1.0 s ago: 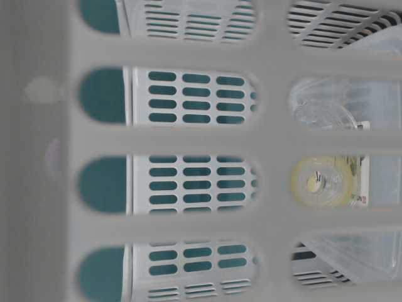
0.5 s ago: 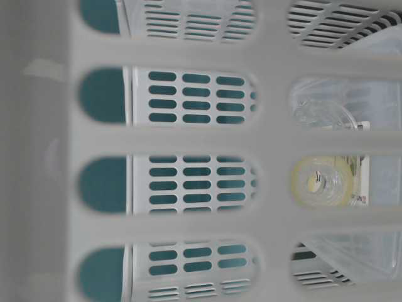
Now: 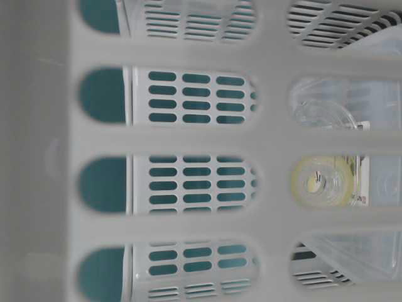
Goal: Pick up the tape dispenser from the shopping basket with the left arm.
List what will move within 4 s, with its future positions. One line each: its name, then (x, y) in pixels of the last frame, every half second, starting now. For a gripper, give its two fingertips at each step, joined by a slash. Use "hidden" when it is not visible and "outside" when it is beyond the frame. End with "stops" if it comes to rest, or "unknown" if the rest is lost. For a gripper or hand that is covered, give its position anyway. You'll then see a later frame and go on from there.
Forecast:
clear tape dispenser: (325, 155) (325, 155) (325, 155) (183, 149) hidden hidden hidden hidden hidden
gripper: outside (267, 160)/(242, 171) (315, 166)/(294, 171) (197, 167)/(183, 170) outside outside outside outside outside

